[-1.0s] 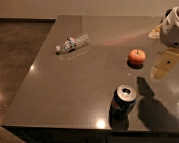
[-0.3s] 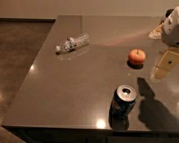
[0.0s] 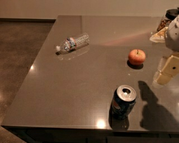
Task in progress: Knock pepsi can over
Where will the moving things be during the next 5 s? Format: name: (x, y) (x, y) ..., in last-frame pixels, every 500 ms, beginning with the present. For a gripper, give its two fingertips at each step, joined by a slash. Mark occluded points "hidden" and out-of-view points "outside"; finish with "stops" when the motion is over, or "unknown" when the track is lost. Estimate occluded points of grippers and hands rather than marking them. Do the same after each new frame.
blue pepsi can: (124, 102) (124, 102) (124, 102) (124, 102) (124, 102) (124, 102) (124, 102) (122, 102) (121, 100) (116, 87) (112, 76)
robot gripper: (150, 39)/(156, 86) (147, 51)/(155, 105) (142, 60)/(154, 118) (131, 67)/(142, 128) (121, 72)/(128, 134) (117, 75)/(122, 134) (116, 76)/(120, 133) (112, 83)/(113, 120) (109, 85)/(110, 112) (105, 75)/(106, 97) (101, 66)/(102, 85)

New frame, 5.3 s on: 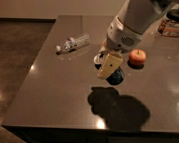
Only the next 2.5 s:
blue pepsi can: (109, 68) (105, 65) (102, 65) (101, 65) (100, 66) (97, 70)
robot gripper: (98, 60)/(100, 77) (95, 59)/(96, 75) (93, 58)/(94, 75) (94, 59)/(94, 76) (95, 60)/(94, 77) (95, 56)/(96, 87)

